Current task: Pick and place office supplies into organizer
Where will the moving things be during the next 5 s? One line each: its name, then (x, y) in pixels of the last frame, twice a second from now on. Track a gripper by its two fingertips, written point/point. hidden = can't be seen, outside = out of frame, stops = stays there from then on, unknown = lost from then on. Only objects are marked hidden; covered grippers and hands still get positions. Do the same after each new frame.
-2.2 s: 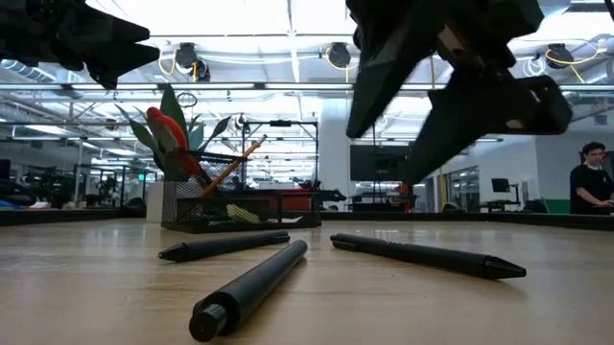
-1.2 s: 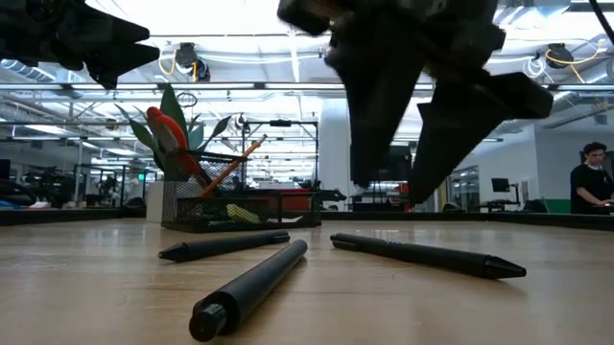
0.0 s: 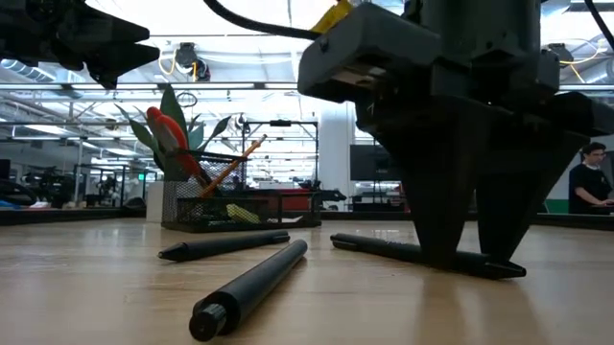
black pen: (428, 256) (431, 254) (417, 251) (378, 233) (327, 197) (213, 127) (209, 127) (200, 113) (183, 93) (167, 73) (168, 77)
robot's left gripper: (161, 52)/(149, 35) (161, 52)/(149, 35) (161, 52)/(149, 35) (161, 52)/(149, 35) (161, 52)/(149, 35) (161, 52)/(149, 35) (161, 55)/(149, 32) (157, 53)/(143, 21) (158, 52)/(144, 21) (164, 59)/(154, 32) (172, 60)/(163, 32)
robot's right gripper: (447, 266)/(497, 261) (451, 269)/(483, 266) (450, 265)/(454, 265) (399, 243)/(404, 242) (357, 214)/(361, 212) (239, 155)/(244, 155) (230, 151)/(234, 151) (220, 138)/(223, 137) (204, 122)/(208, 122) (178, 97)/(183, 98) (179, 105)/(184, 106)

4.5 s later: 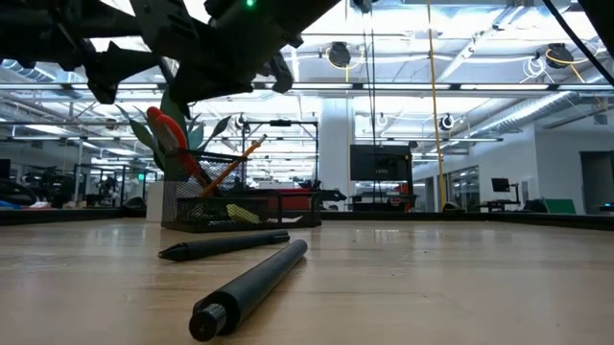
black pen: (167, 73) (168, 77) (167, 79) (169, 79) (171, 77) (180, 82) (193, 91) (192, 119) (189, 147) (192, 154) (194, 161)
robot's left gripper: (164, 59)/(154, 32) (172, 60)/(163, 32) (169, 56)/(163, 39) (167, 48)/(166, 45) (171, 44)/(170, 42) (179, 49)/(178, 45) (189, 60)/(189, 57) (202, 95)/(204, 93) (211, 89)/(212, 81) (209, 45)/(198, 15) (202, 24)/outside
robot's right gripper: (178, 97)/(183, 98) (179, 105)/(184, 106) (179, 105)/(184, 106) (178, 104)/(184, 106) (180, 105)/(189, 106) (208, 124)/(241, 119) (235, 132)/(270, 122) (242, 137)/(275, 125) (240, 136)/(274, 125) (242, 140)/(273, 126) (234, 157)/(254, 156)

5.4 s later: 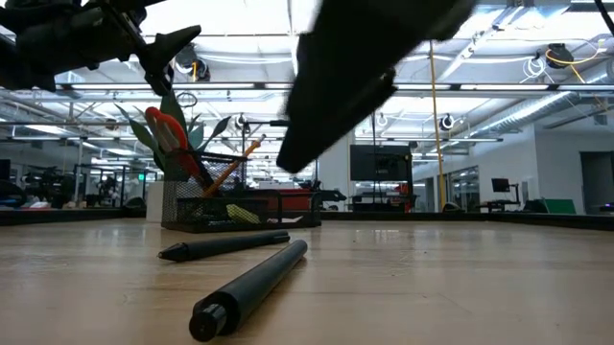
black pen: (250, 288) (250, 288) (250, 288) (250, 288) (250, 288) (296, 282) (327, 285) (347, 286) (360, 286) (373, 286) (373, 286)
black pen: (224, 246) (224, 246) (224, 246) (224, 246) (224, 246) (224, 246) (224, 246) (230, 247) (239, 249) (248, 250) (248, 250)
robot's left gripper: (202, 27)/outside (202, 27)/outside (201, 46)/(184, 9) (197, 44)/(178, 4) (197, 44)/(179, 5) (198, 51)/(182, 13) (199, 57)/(184, 21) (199, 58)/(184, 21) (199, 58)/(184, 23) (200, 66)/(188, 32) (201, 67)/(189, 32)
robot's right gripper: (292, 115)/(287, 164) (305, 155)/(249, 147) (401, 261)/(301, 234) (355, 206)/(253, 200) (276, 220)/(197, 207) (239, 244)/(210, 225) (267, 228)/(231, 211) (271, 233)/(250, 226) (333, 236)/(267, 218) (403, 205)/(313, 188) (418, 283)/(351, 252)

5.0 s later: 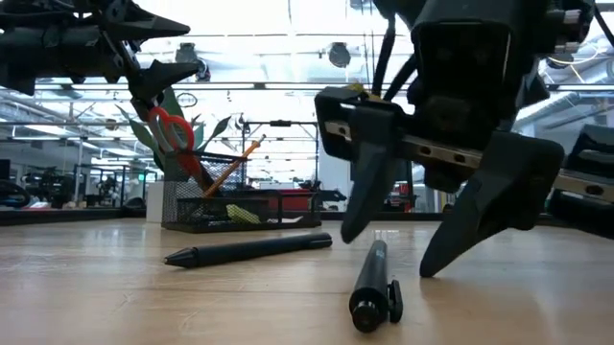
black pen: (373, 286) (334, 276) (312, 171) (291, 66) (272, 2) (253, 16) (253, 11) (253, 14) (252, 17) (255, 40) (236, 57)
robot's left gripper: (201, 67)/(189, 32) (201, 67)/(190, 31) (201, 67)/(190, 31) (202, 51)/(188, 17) (193, 7)/outside outside (244, 8)/outside (252, 4)/outside outside (253, 26)/(253, 25) (244, 45)/(245, 44)
robot's right gripper: (418, 283)/(351, 252) (390, 278)/(377, 273) (335, 232)/(329, 229) (269, 36)/(267, 38) outside (257, 20)/(258, 22) (257, 16)/(258, 18) (256, 20)/(257, 22) (255, 22)/(257, 26) (275, 59)/(283, 66) (292, 58)/(299, 67)

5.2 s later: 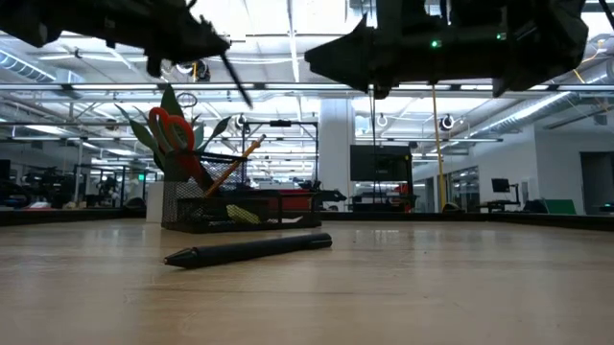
black pen: (226, 62) (210, 106) (222, 153) (204, 173) stops
black pen: (248, 250) (248, 250) (248, 250) (248, 250) (248, 250) (248, 250) (252, 250) (255, 250) (250, 246) (236, 232) (224, 202)
robot's left gripper: (229, 47)/(230, 45) (214, 90)/(215, 89) (224, 131)/(228, 129) (234, 113)/(247, 100) (240, 63)/(244, 33) (232, 19)/outside (220, 6)/outside (216, 2)/outside (217, 3)/outside (217, 12)/outside (198, 74)/(196, 19)
robot's right gripper: (304, 57)/(309, 66) (307, 45)/(312, 55) (307, 45)/(312, 55) (306, 47)/(310, 57) (317, 48)/(308, 59) (337, 151)/(319, 150) (324, 226)/(302, 218) (328, 237)/(307, 228) (330, 239)/(327, 238) (322, 227)/(320, 226) (306, 178)/(305, 177)

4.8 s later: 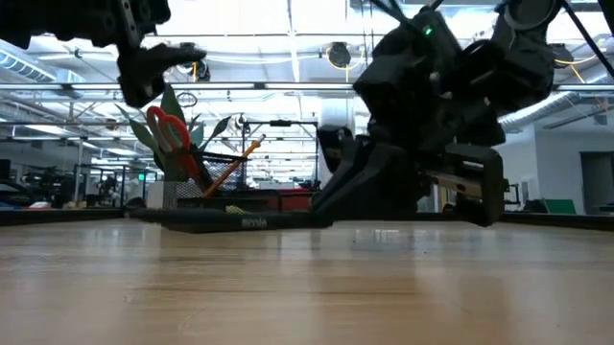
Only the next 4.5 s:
black pen: (230, 219) (215, 176) (200, 133) (188, 99) (189, 99) (196, 90) (205, 74) (214, 57) (221, 30) (223, 24)
robot's left gripper: (208, 52)/outside (188, 92)/(194, 36) (172, 108)/(189, 48) (174, 116)/(192, 51) (155, 116)/(172, 63) (164, 88)/(167, 75) (178, 85)/(178, 78) (211, 60)/(210, 54) (224, 37)/(223, 31) (225, 37)/(223, 29)
robot's right gripper: (314, 212)/(312, 211) (290, 148)/(289, 147) (268, 116)/(267, 115) (267, 117)/(266, 115) (269, 126)/(269, 124) (268, 122)/(268, 121) (270, 11)/(269, 8) outside outside (289, 0)/(287, 34)

